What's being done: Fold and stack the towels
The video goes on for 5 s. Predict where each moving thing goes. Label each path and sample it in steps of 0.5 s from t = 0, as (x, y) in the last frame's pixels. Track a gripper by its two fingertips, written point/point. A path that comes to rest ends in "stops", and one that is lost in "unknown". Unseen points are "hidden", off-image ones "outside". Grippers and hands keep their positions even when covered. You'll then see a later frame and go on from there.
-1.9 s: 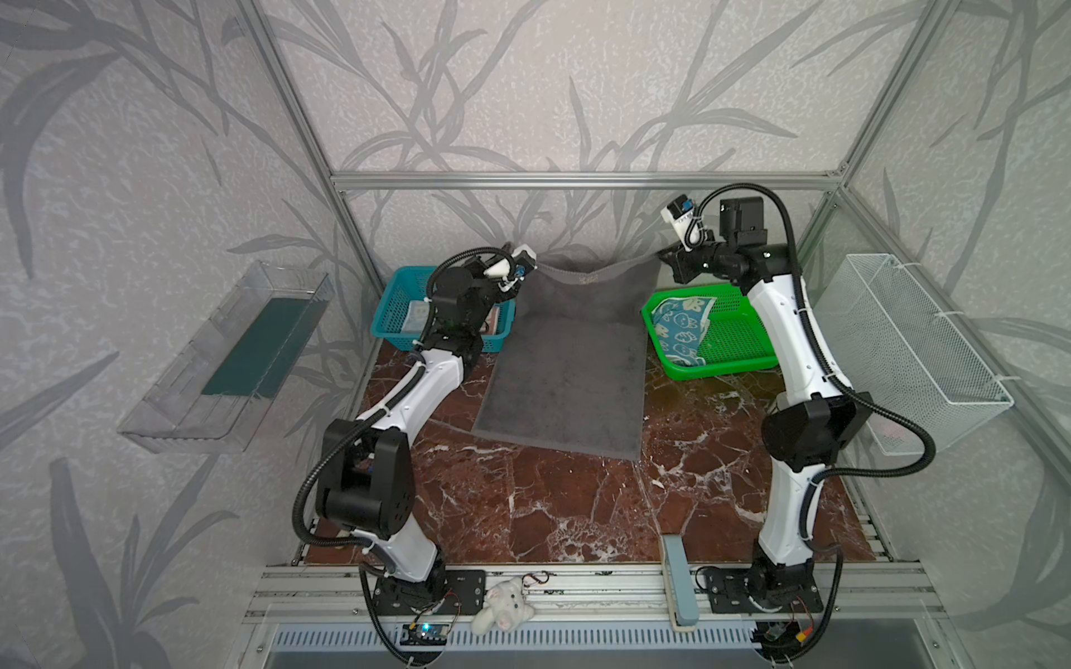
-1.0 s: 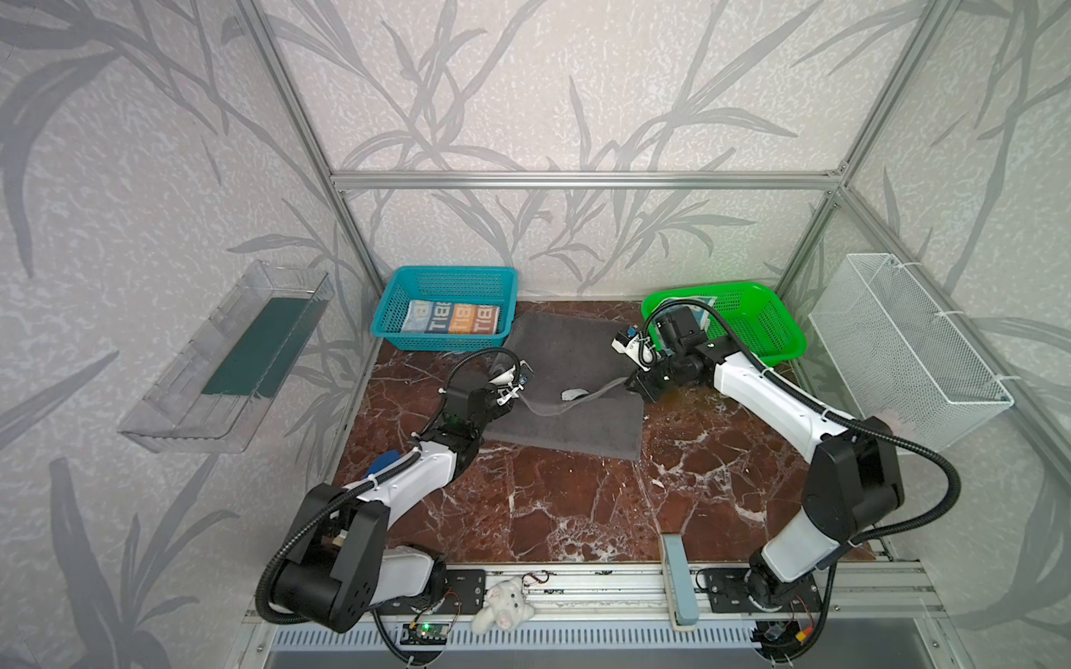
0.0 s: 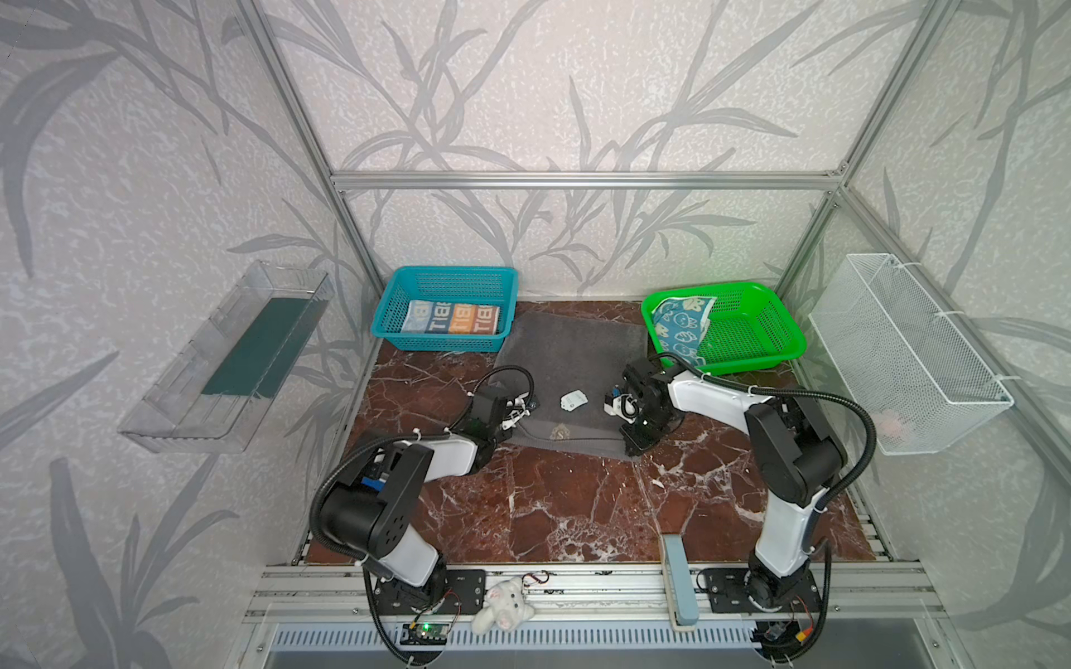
grey towel: (567, 383) (570, 388) (569, 391) (567, 391) (567, 391) (576, 405) (576, 406) (576, 424) (574, 432) stops
robot's left gripper: (495, 409)/(495, 409) (483, 413)/(493, 433) (458, 389)/(484, 420) (445, 388)/(477, 413) (483, 395)/(492, 399) (507, 412)/(507, 412) (512, 428)/(512, 428) (512, 450)/(512, 450) (483, 430)/(498, 430) (482, 405)/(510, 405) (464, 374)/(495, 370)
robot's right gripper: (628, 455)/(629, 455) (627, 469)/(639, 460) (623, 456)/(642, 438) (614, 451)/(629, 441) (626, 462)/(630, 460) (646, 470)/(650, 466) (627, 453)/(629, 452) (637, 472)/(639, 471) (630, 433)/(634, 431) (639, 368)/(643, 367) (656, 347)/(660, 346)

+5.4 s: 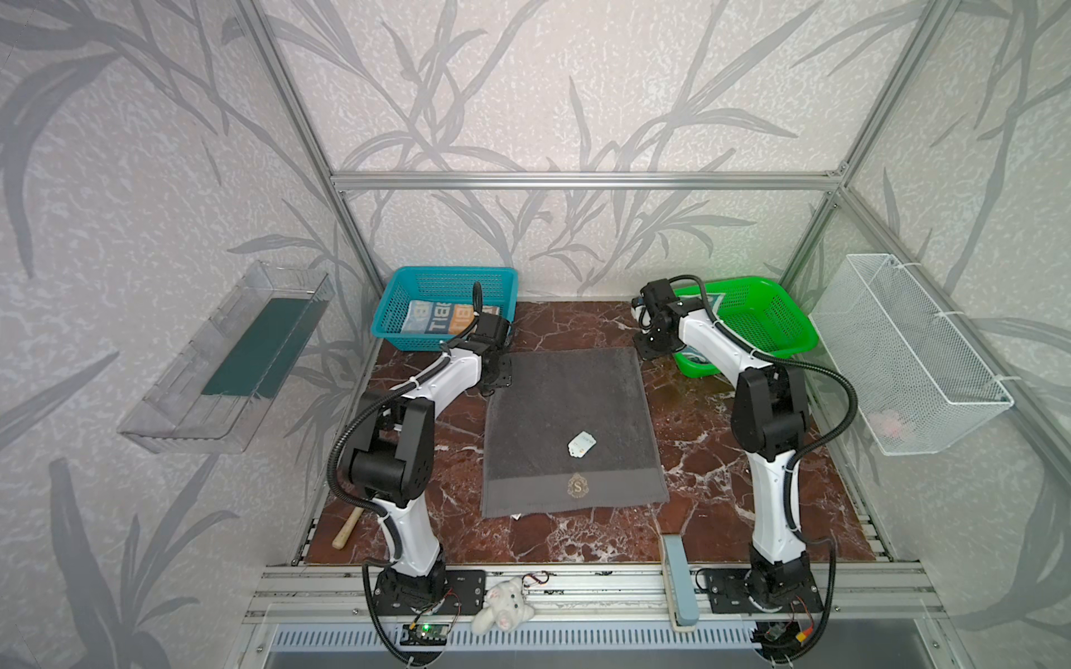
grey towel: (572, 433) (571, 435) (576, 438) (577, 438) (578, 438) (589, 440) (596, 442) (586, 446) (573, 453) stops
robot's left gripper: (476, 378)/(502, 376) (482, 383)/(506, 380) (498, 377)/(519, 372) (511, 367)/(530, 361) (501, 347)/(521, 342) (492, 390)/(513, 384) (496, 395)/(512, 390) (537, 407)/(538, 407) (518, 432)/(519, 432) (505, 424)/(512, 423) (482, 378)/(509, 376)
robot's right gripper: (640, 354)/(651, 350) (614, 421)/(615, 420) (624, 431)/(625, 431) (624, 430)/(625, 429) (625, 431)/(626, 430) (639, 432)/(641, 431) (638, 423)/(643, 419) (629, 433)/(631, 431) (613, 445)/(615, 442) (608, 441)/(616, 434) (621, 384)/(648, 378)

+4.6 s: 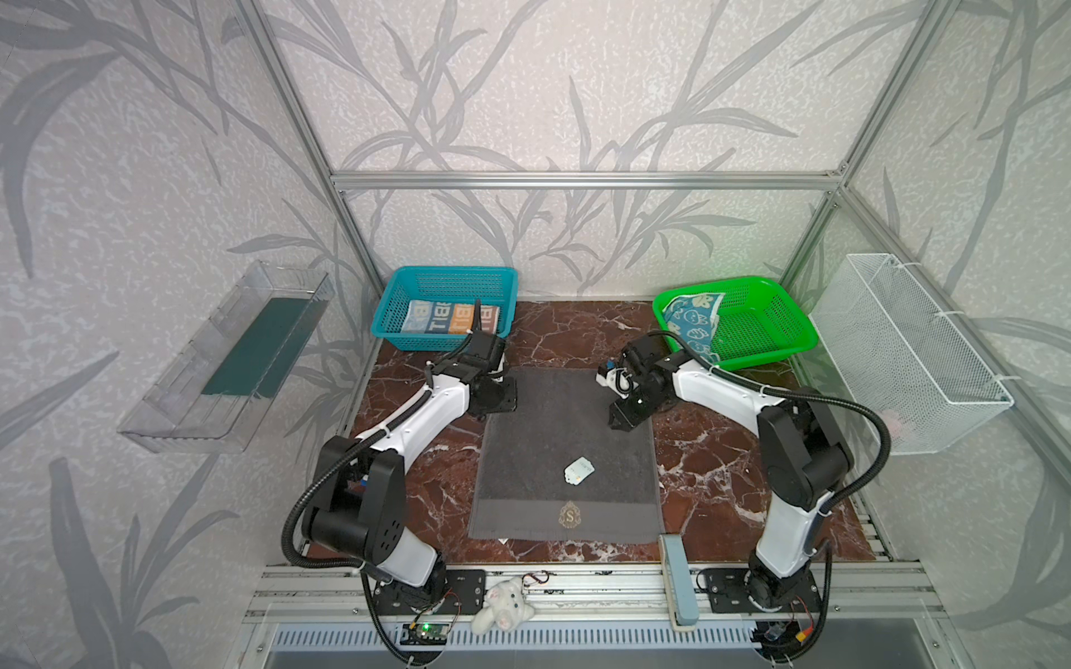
grey towel: (569, 457) (569, 457) (569, 457) (569, 457) (569, 457) (569, 457) (572, 443) (575, 430) (576, 430) (576, 441) (576, 447)
robot's left gripper: (497, 402)/(513, 401) (482, 382)/(509, 380) (492, 380)/(513, 378) (502, 376)/(513, 375) (495, 377)/(516, 374) (508, 375)/(511, 374) (512, 371)/(513, 371) (517, 341)/(518, 341) (514, 361)/(514, 361) (503, 375)/(504, 375) (502, 403)/(502, 404)
robot's right gripper: (611, 426)/(622, 418) (624, 383)/(651, 378) (628, 379)/(653, 379) (631, 376)/(642, 377) (627, 372)/(646, 374) (630, 373)/(635, 373) (632, 368)/(634, 368) (636, 340)/(638, 340) (642, 374)/(644, 373) (651, 392)/(653, 390) (650, 420)/(652, 419)

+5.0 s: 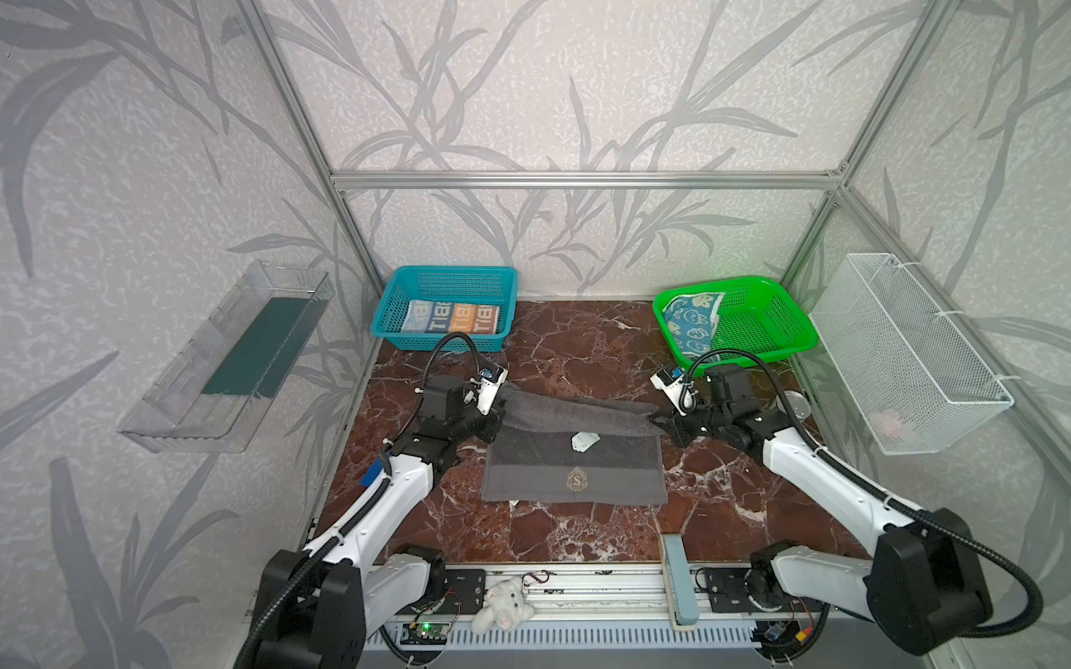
grey towel: (576, 447) (576, 452) (576, 453) (576, 454) (575, 455) (574, 455) (575, 455) (579, 455) (576, 453) (577, 448) (582, 425)
robot's left gripper: (502, 402)/(502, 402) (502, 422)/(503, 422) (501, 433)/(501, 434) (499, 448)/(499, 449) (485, 447)/(502, 461) (489, 409)/(510, 420) (518, 438)/(521, 438) (503, 469)/(504, 468) (511, 436)/(511, 436) (523, 438)/(523, 438) (542, 412)/(542, 412)
robot's right gripper: (650, 419)/(652, 418) (649, 439)/(651, 438) (647, 454)/(649, 453) (648, 463)/(650, 462) (646, 477)/(665, 470) (636, 455)/(641, 452) (636, 487)/(638, 486) (653, 481)/(656, 480) (632, 451)/(633, 451) (633, 445)/(634, 444) (622, 425)/(623, 424)

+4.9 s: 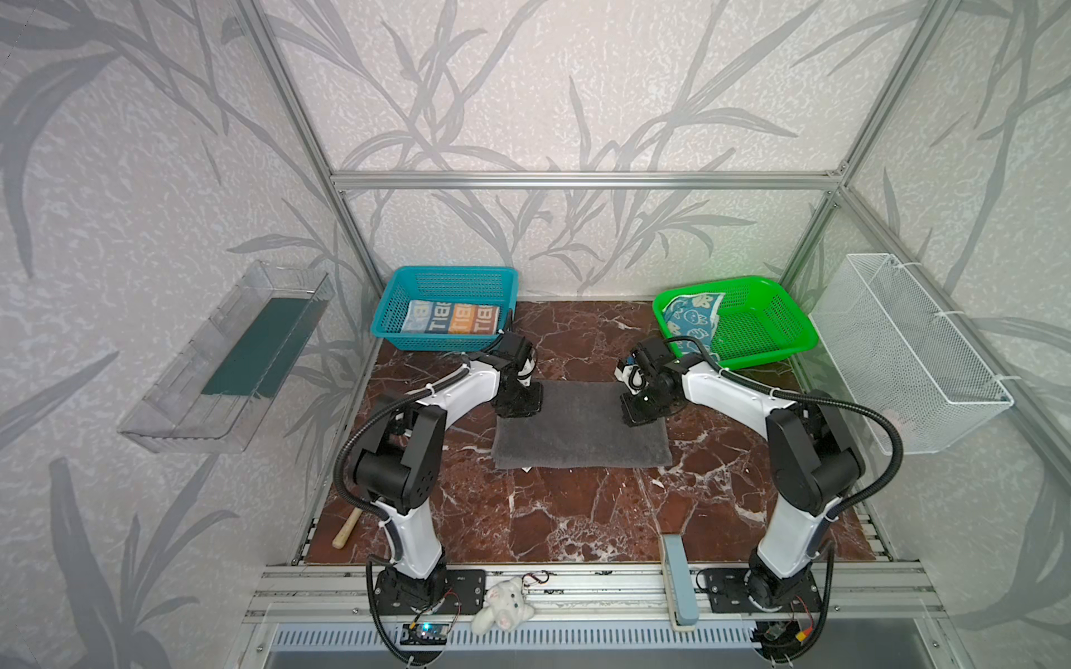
robot's left gripper: (536, 413)/(537, 413) (559, 443)/(560, 443) (533, 445)/(534, 445) (518, 443)/(525, 443) (447, 382)/(485, 374) (407, 421)/(451, 403) (405, 429)/(447, 409) (413, 431)/(454, 411) (441, 427)/(476, 405) (473, 431)/(501, 405) (499, 432)/(521, 404)
robot's right gripper: (624, 422)/(625, 422) (633, 461)/(635, 460) (648, 453)/(650, 453) (638, 452)/(650, 445) (568, 447)/(579, 406) (533, 467)/(531, 424) (541, 475)/(537, 433) (540, 454)/(538, 433) (552, 446)/(552, 442) (557, 440)/(557, 436) (554, 435)/(555, 431)

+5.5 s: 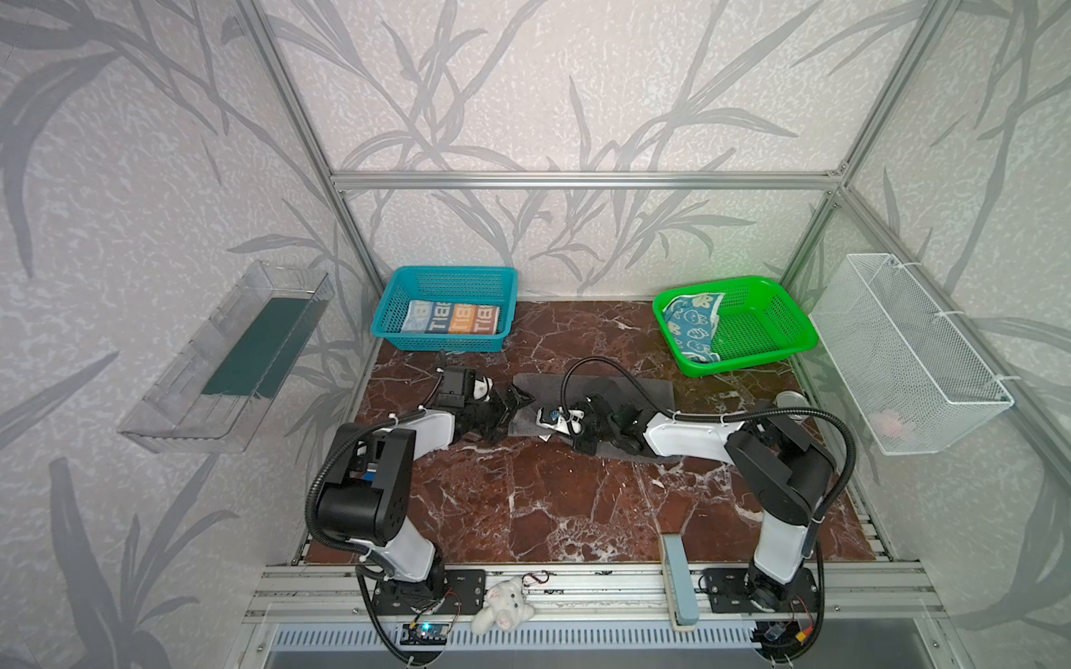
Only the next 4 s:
grey towel: (592, 416) (594, 416) (592, 406) (583, 378) (560, 344) (533, 319) (513, 314) (490, 306) (482, 307)
robot's left gripper: (517, 427)/(535, 400) (530, 418)/(537, 406) (535, 393)/(536, 392) (538, 340)/(540, 340) (534, 300)/(536, 300) (501, 282)/(503, 283) (462, 279)/(464, 279) (432, 269)/(434, 269) (417, 279)/(419, 279)
robot's right gripper: (554, 432)/(555, 429) (555, 432)/(556, 428) (554, 441)/(562, 408) (573, 438)/(597, 403) (574, 438)/(600, 408) (569, 438)/(595, 409) (568, 429)/(595, 400) stops

